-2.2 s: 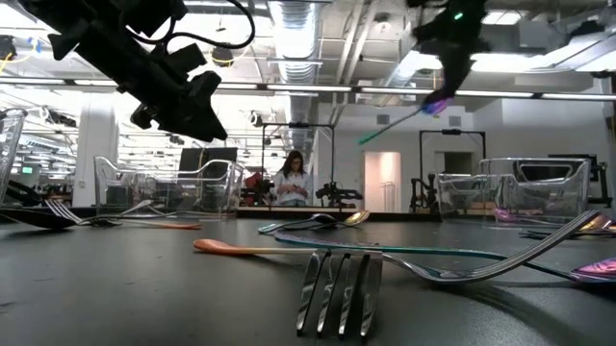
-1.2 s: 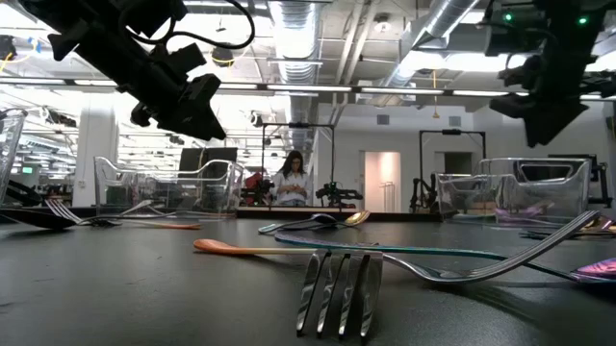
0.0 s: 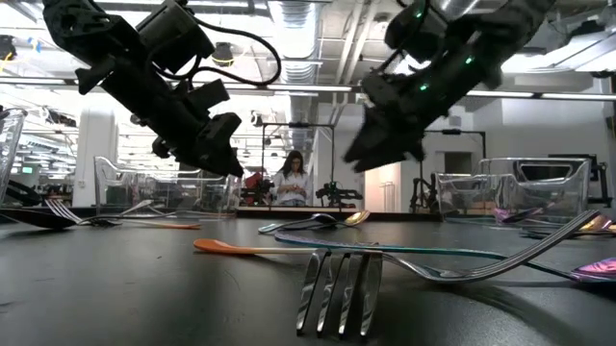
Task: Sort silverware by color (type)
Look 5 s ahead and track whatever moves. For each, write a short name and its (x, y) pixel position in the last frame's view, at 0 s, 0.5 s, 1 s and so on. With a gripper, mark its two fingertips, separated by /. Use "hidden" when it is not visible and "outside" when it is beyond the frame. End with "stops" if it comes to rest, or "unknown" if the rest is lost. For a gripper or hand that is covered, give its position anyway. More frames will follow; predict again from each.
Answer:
silver fork: (133, 211) (133, 211) (133, 211) (141, 189) (153, 152) (162, 120) (151, 112) (141, 103) (72, 62) hidden hidden
orange-handled fork: (121, 220) (121, 220) (121, 220) (129, 204) (143, 177) (151, 161) (135, 188) (120, 215) (114, 226) stops
iridescent spoon with copper bowl: (77, 219) (77, 219) (77, 219) (98, 221) (133, 223) (162, 225) stops
robot's left gripper: (229, 175)/(241, 176) (223, 184)/(234, 185) (160, 197)/(175, 199) (118, 211)/(132, 217) (150, 195)/(150, 195) (191, 99)/(191, 99) (198, 70)/(198, 70) (185, 121)/(185, 121) (71, 59)/(71, 59) outside (14, 67)/(16, 55)
robot's right gripper: (343, 161)/(354, 170) (306, 174)/(317, 185) (311, 179)/(321, 188) (312, 180)/(323, 188) (309, 177)/(319, 187) (305, 170)/(315, 181) (304, 166)/(315, 176) (305, 168)/(316, 178) (302, 162)/(313, 173) (294, 148)/(304, 161) (290, 138)/(297, 153)

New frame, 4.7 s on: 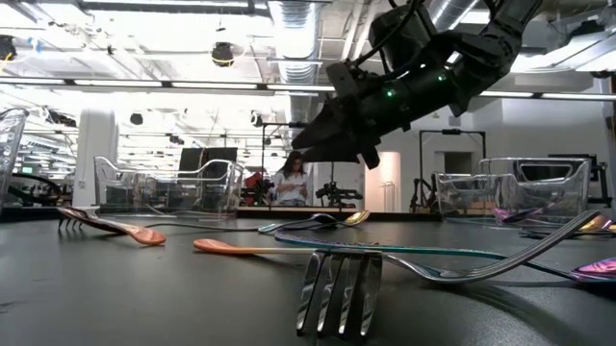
orange-handled fork: (114, 226) (114, 226) (114, 226) (114, 226) (114, 226) (117, 225) (133, 216) (155, 198) (178, 180) (137, 205) (100, 227)
iridescent spoon with copper bowl: (162, 225) (162, 225) (162, 225) (162, 225) (162, 225) (165, 223) (182, 204) (203, 160) (223, 115) (237, 125) (278, 131)
robot's left gripper: outside (109, 86)/(111, 79) (200, 176)/(200, 171) (175, 217)/(169, 215) (180, 222)/(173, 220) (180, 246)/(179, 246) (219, 187)/(219, 187) (232, 134)/(232, 134) (244, 114)/(244, 114) (248, 109)/(248, 109) (245, 107)/(246, 110)
robot's right gripper: (293, 145)/(303, 158) (290, 137)/(297, 150) (330, 148)/(333, 152) (335, 172)/(339, 175) (330, 165)/(334, 168) (330, 166)/(334, 169) (320, 151)/(325, 157) (295, 94)/(305, 120) (294, 87)/(301, 114) (296, 95)/(298, 104) (332, 115)/(332, 115)

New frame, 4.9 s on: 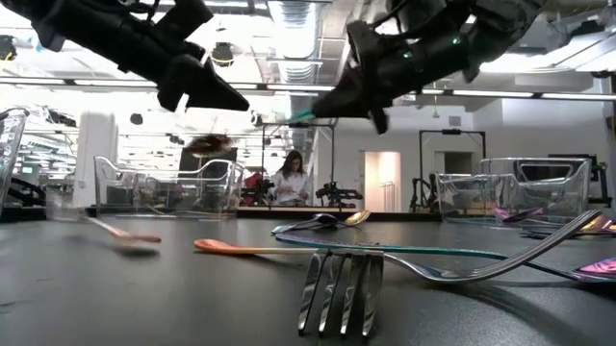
orange-handled fork: (104, 226) (86, 231) stops
iridescent spoon with copper bowl: (248, 133) (397, 126) (484, 153) (479, 201) (474, 211) (474, 211) (474, 211) (474, 211) hidden hidden (474, 211)
large iridescent spoon with teal handle: (464, 257) (464, 257) (464, 257) (464, 257) (464, 257) (464, 257) (464, 257) (464, 257) (464, 244) (465, 182) (469, 138)
orange-handled fork: (397, 256) (397, 256) (397, 256) (397, 256) (397, 256) (397, 256) (397, 256) (397, 256) (393, 255) (375, 252) (360, 249)
robot's left gripper: (247, 105)/(248, 108) (228, 131)/(231, 135) (227, 134)/(231, 138) (226, 135)/(231, 138) (232, 142)/(235, 143) (222, 155)/(223, 155) (238, 129)/(240, 127) (223, 137)/(224, 132) (195, 129)/(194, 123) (192, 127)/(191, 122) (187, 138)/(186, 133)
robot's right gripper: (313, 111)/(313, 111) (436, 90)/(437, 90) (527, 112)/(529, 112) (504, 131)/(530, 127) (396, 114)/(408, 123) (349, 172)/(359, 184) (349, 163)/(347, 182) (448, 192)/(435, 217) (460, 293)/(437, 283) (396, 181)/(396, 181) (427, 121)/(428, 120)

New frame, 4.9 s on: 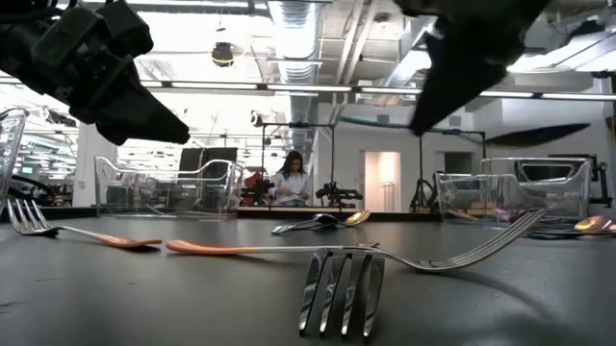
large iridescent spoon with teal handle: (466, 132) (484, 163) (503, 195) (508, 205) (511, 211) stops
silver fork: (574, 233) (574, 233) (574, 233) (574, 233) (574, 233) (573, 229) (571, 224) (471, 168) (360, 118) (323, 101) (311, 93)
robot's left gripper: (187, 138)/(185, 133) (187, 140)/(186, 136) (185, 150)/(185, 150) (189, 140)/(193, 142) (217, 142)/(222, 142) (228, 139)/(231, 137) (228, 139)/(232, 137) (240, 121)/(243, 116) (274, 97)/(277, 83) (323, 85)/(330, 73) (325, 81)/(325, 80)
robot's right gripper: (409, 130)/(410, 130) (466, 102)/(467, 101) (478, 140)/(483, 134) (491, 151)/(498, 140) (596, 179)/(584, 176) outside outside (457, 171)/(457, 171) (346, 110)/(346, 110) (309, 96)/(309, 97) (309, 95)/(309, 96)

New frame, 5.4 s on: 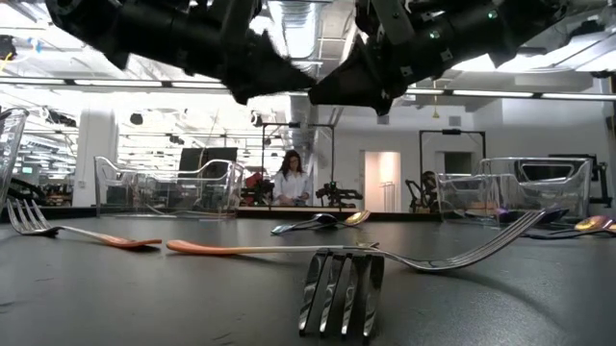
silver fork: (300, 86) (104, 43) hidden hidden hidden hidden hidden hidden hidden hidden hidden
robot's left gripper: (317, 86)/(317, 85) (170, 19)/(170, 19) outside outside (22, 80)/(7, 47) (141, 83)/(136, 69) (194, 126)/(191, 122) (225, 119)/(227, 114) stops
robot's right gripper: (310, 95)/(312, 99) (314, 107)/(321, 114) (322, 129)/(330, 134) (324, 131)/(331, 136) (372, 161)/(372, 171) (597, 232)/(581, 236) outside outside outside outside outside

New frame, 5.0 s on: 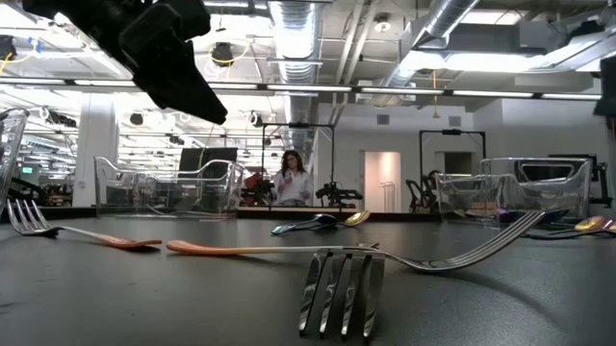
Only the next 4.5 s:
small orange-handled utensil: hidden hidden hidden hidden (448, 130) (375, 96) (345, 96) (272, 103) (198, 128) (166, 156)
robot's left gripper: (224, 121)/(225, 116) (217, 125)/(217, 121) (217, 126)/(216, 122) (217, 126)/(217, 121) (300, 91)/(303, 77) (347, 57)/(354, 41) (351, 56)/(352, 55) (261, 79)/(261, 79) (199, 114)/(199, 114) (179, 137)/(179, 141)
robot's right gripper: outside outside outside outside (439, 119)/(439, 120) (363, 82)/(363, 82) (352, 80)/(352, 81) (348, 81)/(353, 87) (345, 90)/(351, 96) (344, 100)/(350, 107)

